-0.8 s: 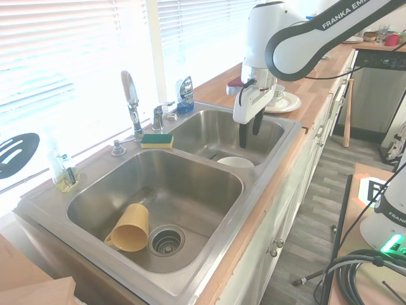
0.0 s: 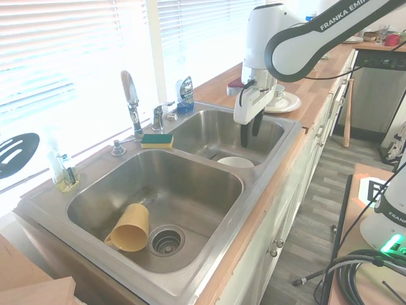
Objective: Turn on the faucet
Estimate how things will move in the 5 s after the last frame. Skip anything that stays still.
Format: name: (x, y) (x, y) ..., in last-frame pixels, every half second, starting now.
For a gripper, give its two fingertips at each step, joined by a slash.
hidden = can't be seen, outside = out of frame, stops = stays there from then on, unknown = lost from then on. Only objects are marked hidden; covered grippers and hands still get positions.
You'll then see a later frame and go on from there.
gripper: (255, 135)/(245, 147) (254, 137)/(247, 144) (250, 139)/(248, 141) (218, 131)/(218, 131) (188, 120)/(188, 120) (178, 120)/(178, 120) (168, 115)/(168, 115) (162, 105)/(162, 105) (165, 98)/(165, 98) (189, 122)/(189, 122) (196, 125)/(196, 125)

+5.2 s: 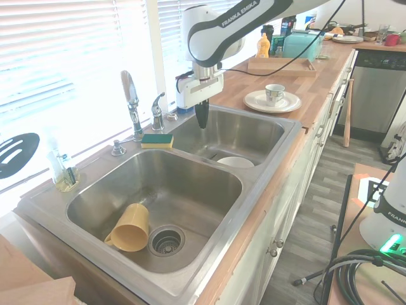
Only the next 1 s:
gripper: (202, 127)/(202, 127) (233, 131)/(233, 131) (253, 139)/(253, 139)

